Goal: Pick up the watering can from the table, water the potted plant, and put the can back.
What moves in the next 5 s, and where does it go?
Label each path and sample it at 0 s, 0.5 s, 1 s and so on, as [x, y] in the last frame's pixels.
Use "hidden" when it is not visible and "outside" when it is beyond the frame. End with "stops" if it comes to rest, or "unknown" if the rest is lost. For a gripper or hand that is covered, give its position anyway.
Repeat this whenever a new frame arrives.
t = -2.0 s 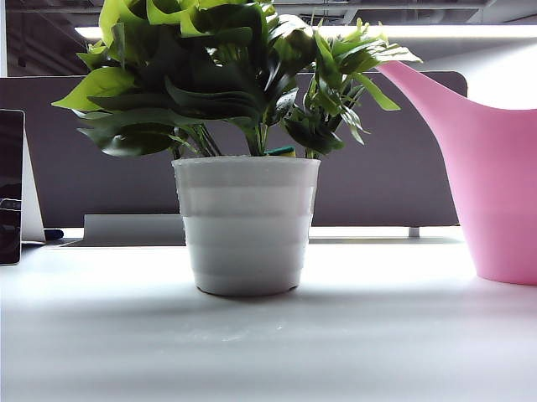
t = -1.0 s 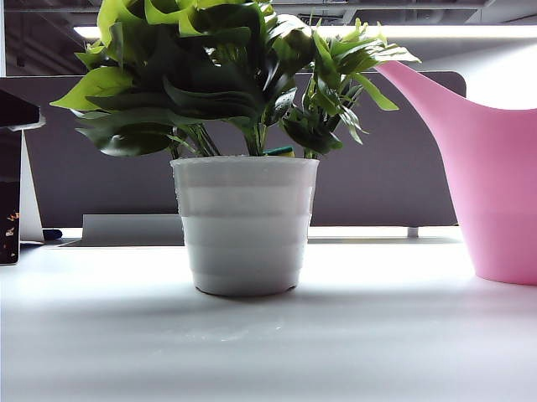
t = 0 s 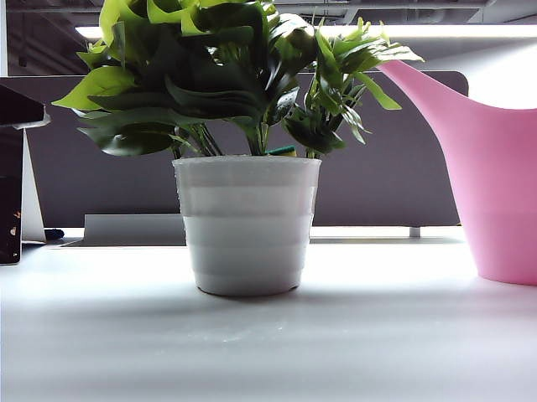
pink watering can: [505, 174] [505, 174] [506, 174] [511, 169] [522, 114] [527, 45] [527, 15] [529, 5] [531, 3] hidden hidden

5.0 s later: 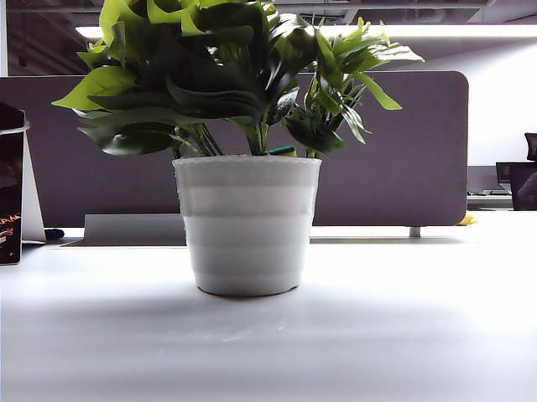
pink watering can: hidden hidden [453, 0] [453, 0] [453, 0] hidden [535, 9] [526, 98] [524, 137] [518, 157] [512, 162]

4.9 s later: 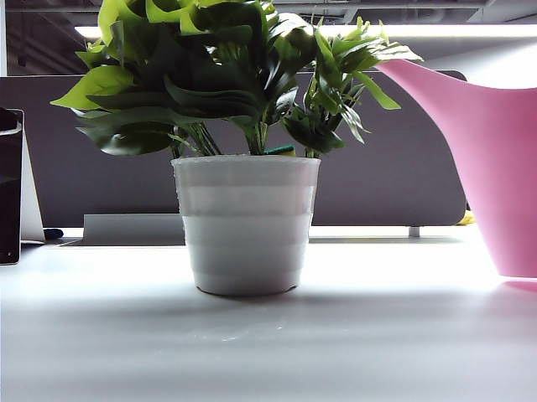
pink watering can: [512, 161] [510, 165] [507, 171] stops

